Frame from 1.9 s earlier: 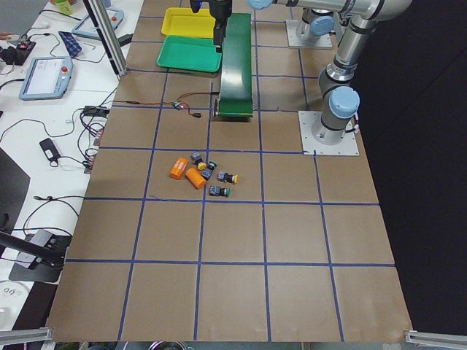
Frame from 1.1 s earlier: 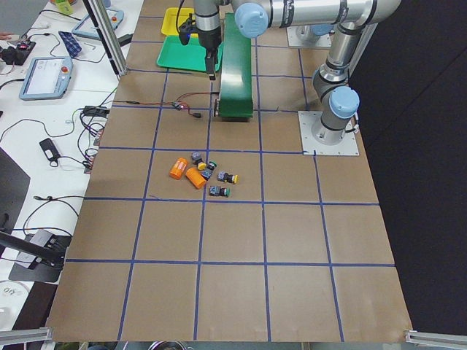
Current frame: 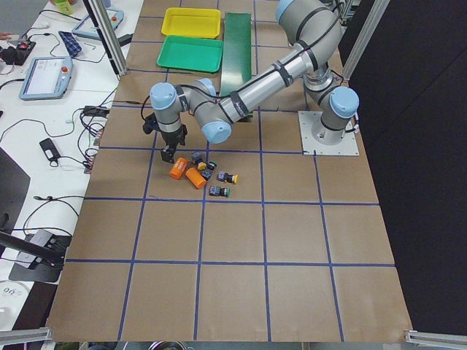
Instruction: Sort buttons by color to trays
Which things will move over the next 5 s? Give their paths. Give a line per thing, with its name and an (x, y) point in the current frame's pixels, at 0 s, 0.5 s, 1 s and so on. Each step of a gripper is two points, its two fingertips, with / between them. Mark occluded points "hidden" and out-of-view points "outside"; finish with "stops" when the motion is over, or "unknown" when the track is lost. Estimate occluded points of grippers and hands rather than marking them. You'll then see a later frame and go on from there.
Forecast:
orange cylinder with white print: (178, 168) (178, 168) (178, 169) (179, 169) (191, 146) (210, 112) (222, 95) (227, 94) (233, 94) (233, 91) (233, 89)
robot's left gripper: (173, 161)/(183, 145) (171, 172)/(181, 155) (172, 174)/(182, 158) (173, 176)/(183, 161) (175, 162)/(184, 147) (200, 118)/(206, 104) (226, 99)/(229, 86) (232, 100)/(234, 87) (228, 97)/(230, 83) (202, 112)/(207, 97) (177, 160)/(188, 144)

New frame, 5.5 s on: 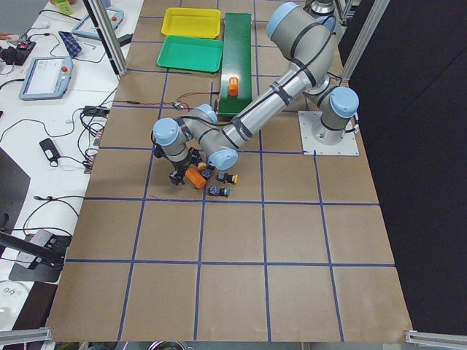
orange cylinder with white print: (233, 86) (233, 83) (233, 81) (233, 79) (233, 76) (233, 74) (233, 71) (233, 69) (234, 67) (234, 65) hidden
plain orange cylinder: (196, 178) (194, 179) (195, 169) (201, 137) (214, 119) (227, 102) (234, 92) (234, 89) (234, 87) (234, 85) (234, 83)
yellow push button: (198, 160) (198, 160) (198, 160) (198, 160) (198, 160) (198, 160) (198, 160) (198, 160) (198, 160) (198, 160) (209, 138)
robot's left gripper: (184, 182)/(196, 166) (185, 187)/(197, 172) (189, 176)/(197, 168) (203, 120)/(212, 114) (225, 97)/(234, 93) (227, 95)/(238, 91) (210, 105)/(226, 94) (190, 140)/(204, 126) (195, 160)/(208, 145) (192, 168)/(205, 155) (198, 153)/(204, 147)

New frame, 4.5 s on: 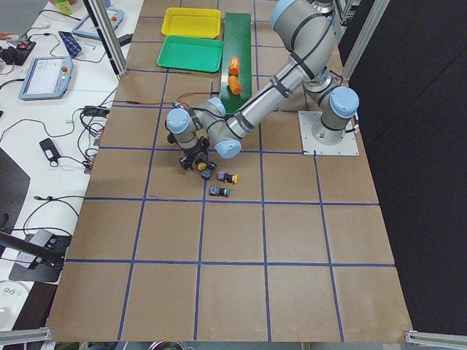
orange cylinder with white print: (234, 65) hidden hidden hidden (235, 57) (234, 55) (234, 53) (234, 51) (234, 49) (235, 47) (235, 45)
plain orange cylinder: (234, 85) (234, 83) (234, 80) (235, 78) (235, 76) (235, 73) (235, 71) (235, 69) (235, 66) (235, 64) (236, 62)
yellow push button: (198, 160) (210, 136) (221, 112) (231, 98) (237, 94) (237, 91) (237, 89) (237, 86) (237, 84) (237, 81) (238, 79)
robot's left gripper: (192, 169)/(205, 156) (198, 150)/(204, 144) (219, 112)/(222, 105) (236, 100)/(237, 93) (222, 109)/(224, 94) (204, 145)/(210, 128) (200, 168)/(211, 152) (198, 175)/(211, 160) (198, 177)/(210, 162) (200, 180)/(211, 164) (201, 180)/(211, 163)

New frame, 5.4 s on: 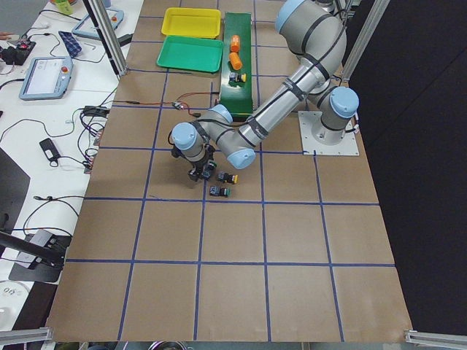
orange cylinder with white print: (235, 43) (235, 41) (235, 39) hidden hidden hidden hidden (236, 29) (236, 28) (236, 26) (236, 24)
plain orange cylinder: (236, 61) (236, 59) (236, 57) hidden hidden hidden hidden (236, 45) (236, 44) (236, 42) (236, 40)
yellow push button: (238, 77) (238, 75) (238, 73) hidden hidden hidden hidden (238, 61) (238, 59) (238, 57) (238, 54)
green push button: (209, 171) (209, 170) (210, 167) (218, 132) (226, 97) (230, 83) (231, 82) (233, 81) (233, 80) (233, 78) (233, 76)
robot's left gripper: (202, 176)/(212, 159) (207, 175)/(216, 158) (208, 174)/(216, 158) (212, 139)/(218, 124) (225, 95)/(227, 82) (234, 93)/(235, 80) (222, 106)/(223, 91) (211, 156)/(215, 137) (213, 189)/(218, 170) (212, 200)/(218, 181) (214, 200)/(218, 185)
robot's right gripper: outside outside outside outside outside outside outside outside outside (228, 3)/outside (233, 22)/(234, 11)

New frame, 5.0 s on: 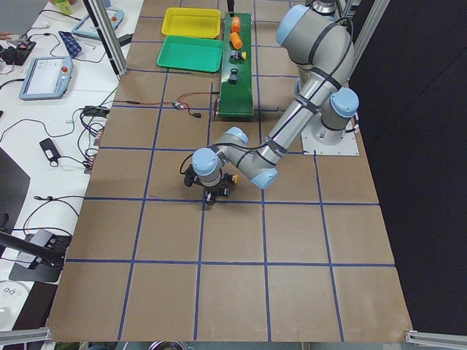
orange cylinder with white print: (236, 24) (235, 23) (235, 22) (235, 20) (235, 18) (235, 16) (235, 15) hidden hidden hidden hidden
plain orange cylinder: (236, 40) (236, 38) (236, 36) (236, 34) (236, 32) (236, 30) (236, 29) (236, 27) (236, 24) (236, 22) (236, 20)
yellow push button: (238, 55) (238, 52) (238, 50) hidden hidden hidden (238, 42) (238, 40) (238, 38) (233, 34) (224, 27)
green push button: (233, 76) hidden hidden (233, 69) hidden hidden (233, 61) (234, 59) (234, 57) (234, 56) hidden
green push button: (220, 191) (219, 159) (219, 128) (225, 100) (231, 93) hidden hidden hidden hidden (233, 84) (233, 81)
yellow push button: (228, 177) (228, 177) (228, 177) (228, 177) (228, 177) (228, 177) (228, 177) (228, 177) (228, 177) (228, 163) (227, 132)
robot's left gripper: (214, 200)/(218, 185) (214, 184)/(216, 176) (215, 132)/(216, 124) (224, 101)/(224, 94) (229, 97)/(228, 89) (222, 112)/(224, 97) (222, 150)/(226, 132) (219, 169)/(225, 151) (216, 182)/(225, 165) (220, 180)/(225, 170) (219, 149)/(221, 142)
robot's right gripper: (233, 21)/(233, 10) (236, 29)/(236, 19) (236, 35)/(236, 25) (236, 36)/(236, 26) (236, 36)/(236, 26) (236, 36)/(236, 26) (236, 37)/(235, 26) (236, 38)/(236, 28) (239, 43)/(239, 33) (240, 44)/(240, 36) (234, 38)/(235, 34)

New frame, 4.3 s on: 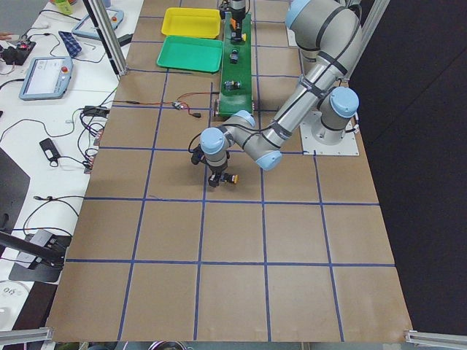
plain orange cylinder: (236, 23) (236, 21) (236, 19) (236, 18) (236, 16) (236, 14) (236, 12) (236, 11) hidden hidden hidden
yellow push button: (238, 37) (228, 30) (218, 24) (209, 19) (204, 19) (202, 22) (201, 25) stops
green push button: (234, 56) hidden hidden hidden hidden hidden hidden (234, 41) (235, 39) (235, 36) (226, 35)
green push button: (233, 85) (233, 83) (233, 80) (233, 78) (233, 75) (233, 72) (233, 70) (233, 67) (233, 65) (233, 63) (233, 60)
yellow push button: (228, 177) (227, 146) (227, 115) (229, 96) (233, 91) (234, 89) (236, 87) (236, 84) (236, 82) (236, 79) (237, 76)
robot's left gripper: (218, 183)/(225, 167) (221, 170)/(224, 163) (217, 122)/(219, 115) (226, 97)/(226, 91) (230, 99)/(231, 87) (217, 79)/(220, 63) (226, 59)/(229, 44) (225, 58)/(227, 42) (224, 60)/(226, 46) (223, 62)/(225, 48) (225, 54)/(227, 40)
robot's right gripper: (240, 44)/(240, 35) (239, 41)/(239, 38) (226, 33)/(226, 29) (207, 23)/(207, 20) (204, 24)/(204, 18) (213, 21)/(209, 12) (227, 22)/(216, 16) (234, 28)/(219, 25) (239, 34)/(224, 32) (241, 37)/(227, 35) (234, 36)/(229, 36)

